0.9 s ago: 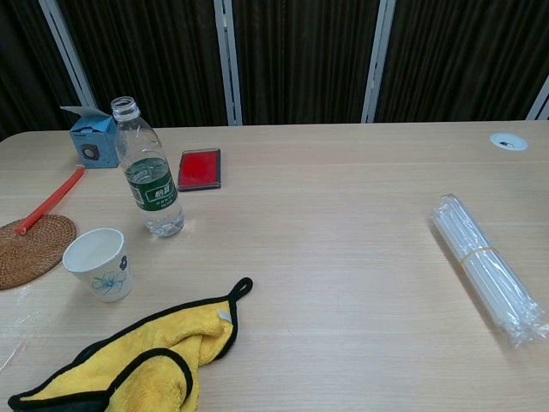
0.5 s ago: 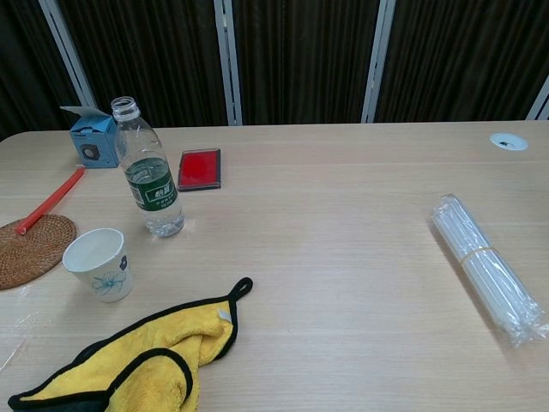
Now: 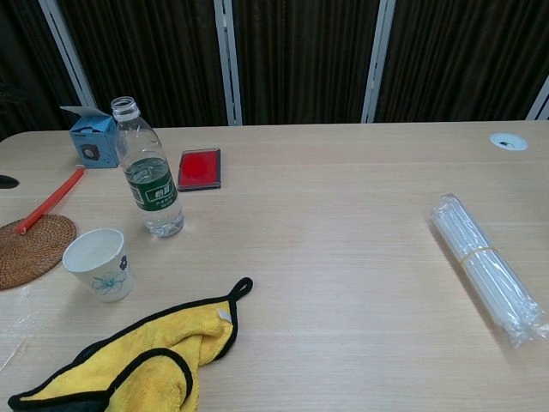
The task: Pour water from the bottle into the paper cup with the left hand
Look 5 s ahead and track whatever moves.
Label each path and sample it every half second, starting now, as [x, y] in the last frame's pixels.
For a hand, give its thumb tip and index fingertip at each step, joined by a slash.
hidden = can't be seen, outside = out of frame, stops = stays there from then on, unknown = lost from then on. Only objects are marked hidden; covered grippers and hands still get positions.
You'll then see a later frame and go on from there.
clear plastic water bottle with green label: [148, 173] [148, 173] [150, 172] [156, 169] [154, 156] [88, 135] [11, 176] [29, 196] [40, 203] [38, 198] [31, 195]
left five-fingered robot hand: [18, 183]/[26, 94] [101, 185]/[109, 118] [153, 188]/[151, 133] [179, 187]/[180, 151] [179, 168]/[180, 150] [112, 156]/[118, 134] [25, 205]/[41, 166] [41, 224]/[64, 180] [50, 230]/[76, 185] [44, 224]/[74, 179] [33, 221]/[69, 176]

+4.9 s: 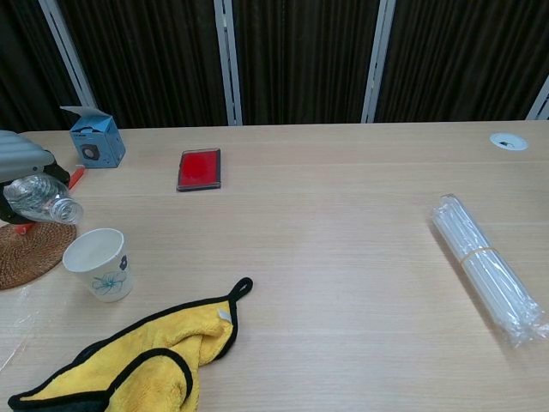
clear plastic water bottle with green label: [31, 195] [31, 195] [31, 196] [32, 196] [35, 190] [44, 169] [78, 146] [123, 150] [139, 169] [144, 174] [145, 174]
left five-fingered robot hand: [34, 221]/[69, 176] [30, 221]/[70, 176] [27, 221]/[71, 176] [27, 220]/[72, 176] [36, 215]/[74, 170] [59, 193]/[79, 157] [107, 160]/[108, 142] [152, 157]/[149, 142] [159, 174]/[161, 144] [138, 175]/[134, 129] outside

